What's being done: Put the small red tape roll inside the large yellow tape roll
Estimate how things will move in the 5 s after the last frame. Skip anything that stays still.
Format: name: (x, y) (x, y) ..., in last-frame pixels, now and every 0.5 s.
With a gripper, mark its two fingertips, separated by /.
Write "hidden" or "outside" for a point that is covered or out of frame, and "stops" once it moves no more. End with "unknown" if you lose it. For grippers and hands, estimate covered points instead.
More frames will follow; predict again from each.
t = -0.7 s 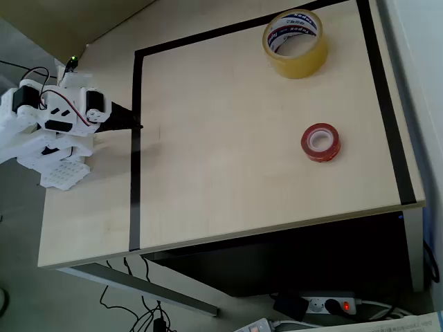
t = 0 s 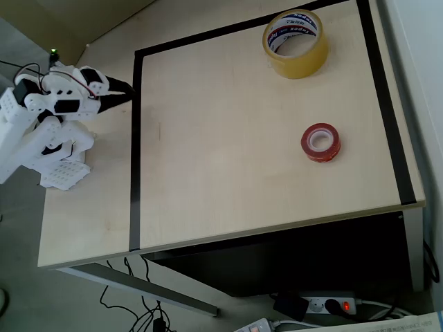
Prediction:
small red tape roll: (320, 142) (320, 142) (320, 142) (320, 142) (320, 142) (320, 142) (301, 140) (276, 136) (256, 133) stops
gripper: (136, 94)/(136, 94) (146, 94)/(146, 94) (216, 94)/(216, 94) (284, 109)/(284, 109) (306, 128)/(306, 128) (310, 139)/(310, 139) (306, 144)/(306, 144) (262, 138)/(262, 138) (243, 117)/(244, 116) (219, 117)/(236, 110) (225, 140)/(248, 134)

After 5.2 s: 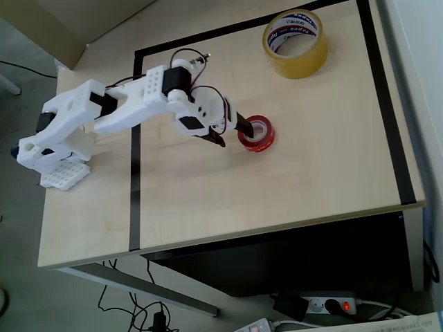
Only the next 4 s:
small red tape roll: (256, 133) (246, 124) (256, 60) (263, 4) (282, 26) (293, 43) (292, 48) stops
gripper: (227, 144)/(251, 138) (234, 145)/(240, 143) (254, 66)/(258, 60) (275, 19)/(277, 11) (287, 50)/(292, 40) (278, 55)/(284, 44) (214, 77)/(214, 77) (164, 77)/(164, 77) (154, 121)/(154, 121)

